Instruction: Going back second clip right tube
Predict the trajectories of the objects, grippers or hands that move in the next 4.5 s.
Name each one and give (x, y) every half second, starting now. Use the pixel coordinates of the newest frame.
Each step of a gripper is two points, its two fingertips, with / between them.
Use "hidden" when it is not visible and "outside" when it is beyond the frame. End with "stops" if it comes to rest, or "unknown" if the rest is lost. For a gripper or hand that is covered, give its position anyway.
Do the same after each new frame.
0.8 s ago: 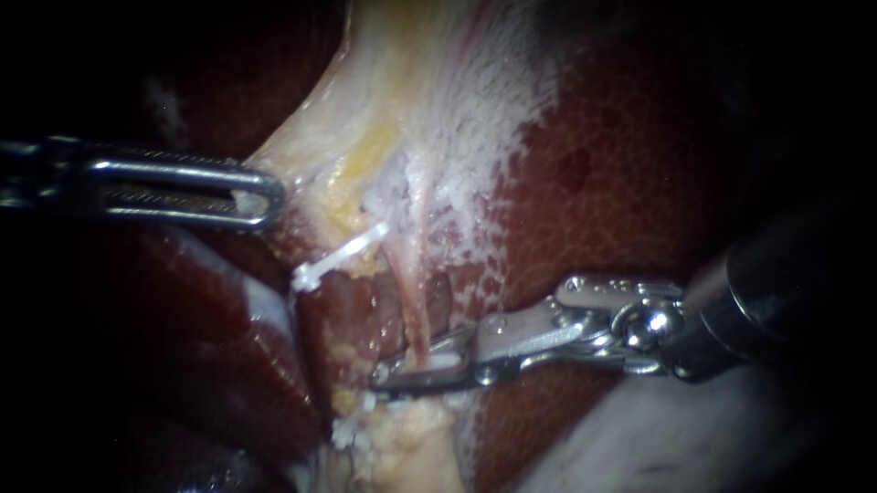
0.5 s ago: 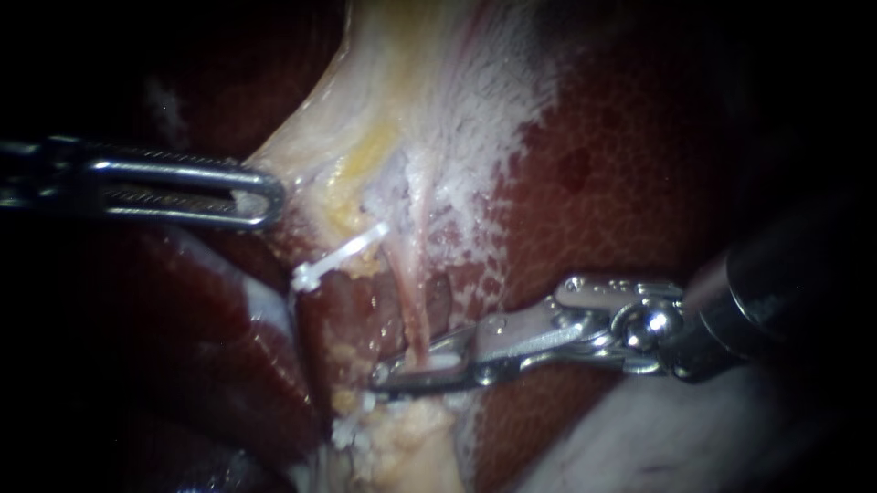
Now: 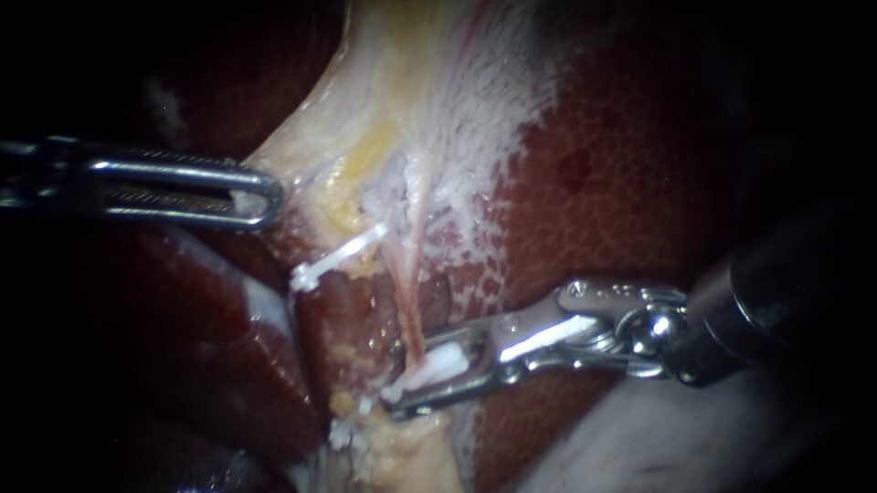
pale yellow gallbladder: (373, 130) (373, 130) (373, 130) (373, 130) (373, 130) (373, 130) (374, 130) (384, 129) (396, 129) (402, 130)
left gripper: (281, 193)/(278, 208) (280, 194)/(277, 209) (280, 195)/(277, 210) (281, 196)/(278, 211) (278, 196)/(275, 211) (277, 195)/(274, 210) (281, 192)/(278, 207) (304, 195)/(301, 210) (332, 200)/(329, 215) (344, 204)/(342, 219)
right gripper: (391, 356)/(389, 414) (386, 347)/(381, 413) (383, 342)/(373, 414) (385, 342)/(376, 418) (446, 308)/(437, 386) (511, 269)/(507, 349) (532, 266)/(531, 351) (538, 256)/(539, 347) (545, 250)/(546, 344) (547, 251)/(549, 346)

